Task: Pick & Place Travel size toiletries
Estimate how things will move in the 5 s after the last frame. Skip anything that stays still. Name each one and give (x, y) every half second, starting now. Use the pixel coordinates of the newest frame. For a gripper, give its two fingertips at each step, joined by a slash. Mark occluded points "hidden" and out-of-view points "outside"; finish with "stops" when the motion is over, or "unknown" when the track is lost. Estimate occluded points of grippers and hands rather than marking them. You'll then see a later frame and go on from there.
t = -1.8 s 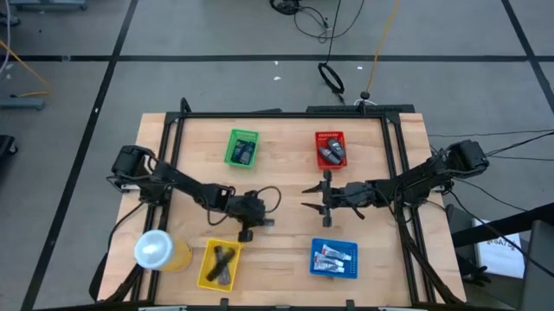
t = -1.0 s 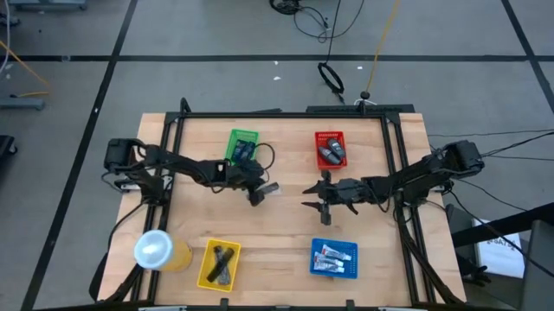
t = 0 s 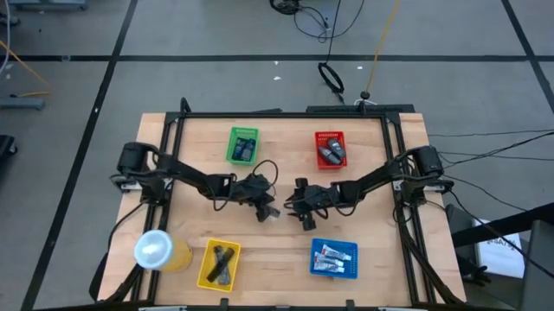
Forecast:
dark comb in clear wrapper: (267, 209) (250, 218) (255, 219) (271, 217) (276, 215) (279, 214) (278, 214) (278, 212) (282, 208) (281, 202) (281, 202)
robot's left gripper: (275, 200)/(275, 200) (264, 204)/(264, 204) (260, 220)/(260, 220) (270, 219)/(270, 219) (284, 205)/(284, 205) (272, 209)/(272, 209) (271, 213)/(271, 213) (272, 205)/(272, 205) (272, 196)/(272, 196) (276, 195)/(276, 196) (272, 197)/(274, 201)
robot's right gripper: (286, 213)/(285, 201) (284, 219)/(282, 208) (285, 220)/(283, 208) (287, 220)/(284, 208) (286, 223)/(283, 211) (283, 223)/(282, 211) (284, 212)/(282, 201) (283, 208)/(281, 202) (285, 205)/(285, 205) (286, 198)/(286, 198) (284, 200)/(284, 200)

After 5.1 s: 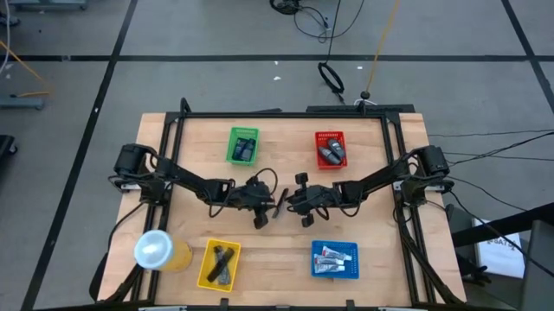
dark comb in clear wrapper: (280, 203) (280, 203) (280, 200) (277, 205) (262, 206) (218, 257) (221, 265) stops
robot's left gripper: (275, 201)/(276, 205) (277, 203)/(280, 219) (276, 202)/(283, 215) (276, 205)/(277, 206) (258, 208)/(258, 208) (201, 249)/(201, 249) (205, 247)/(205, 248) (209, 252)/(208, 252) (222, 247)/(212, 257) (236, 218)/(236, 237) (233, 239)/(235, 249)
robot's right gripper: (284, 200)/(284, 200) (284, 200)/(284, 200) (284, 197)/(284, 197) (285, 198)/(285, 197) (291, 193)/(291, 179) (302, 189)/(303, 175) (306, 195)/(306, 180) stops

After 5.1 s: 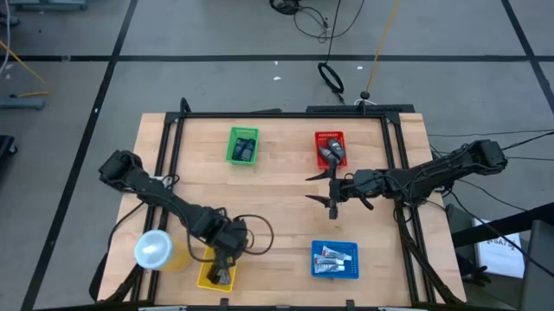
dark comb in clear wrapper: (221, 266) (222, 259) (225, 248) (226, 240) (223, 235) (211, 233) (217, 221) (224, 209) (231, 208) stops
yellow basket of combs: (219, 265) (221, 257) (226, 246) (225, 238) (222, 234) (210, 232) (217, 219) (223, 207) (230, 207) stops
robot's left gripper: (230, 239)/(231, 249) (234, 237)/(235, 243) (227, 223)/(227, 226) (227, 221)/(228, 224) (211, 234)/(212, 237) (207, 216)/(208, 219) (223, 202)/(224, 205) (236, 191)/(237, 193) (244, 202)/(245, 204) (240, 189)/(242, 191) (226, 188)/(228, 189)

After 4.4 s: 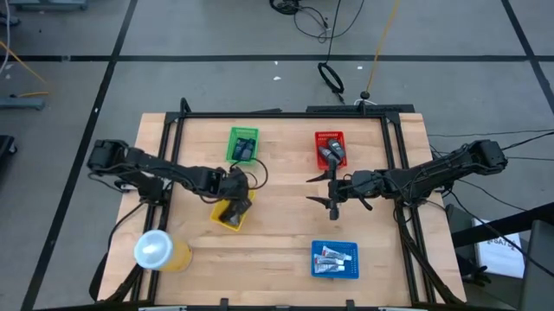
blue basket of toothpaste tubes: (335, 259) (335, 259) (335, 259) (335, 259) (339, 224) (339, 219) (332, 212) (332, 209) (333, 204) stops
robot's left gripper: (243, 190)/(245, 192) (227, 187)/(228, 189) (250, 181)/(251, 183) (272, 162)/(273, 165) stops
robot's right gripper: (307, 196)/(307, 182) (307, 196)/(307, 182) (317, 219)/(314, 206) (347, 273)/(346, 270) (326, 215)/(326, 214) (331, 205)/(331, 205) (320, 191)/(320, 191) (335, 206)/(335, 206) (335, 187)/(335, 187) (344, 174)/(344, 174) (350, 180)/(350, 180)

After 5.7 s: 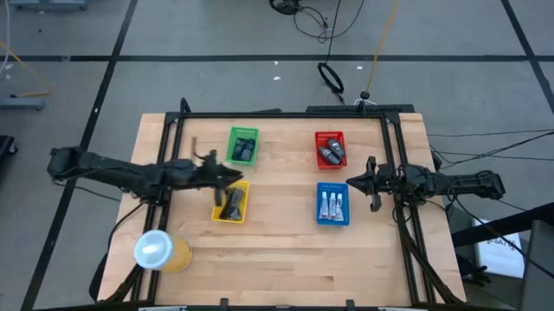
robot's left gripper: (247, 174)/(247, 176) (229, 174)/(229, 176) (218, 163)/(219, 165) (217, 171)/(217, 174) stops
robot's right gripper: (346, 183)/(346, 183) (346, 183)/(346, 183) (346, 183)/(346, 183) (346, 183)/(346, 183) (346, 183)/(346, 183) (346, 183)/(346, 183) (349, 196)/(349, 196) stops

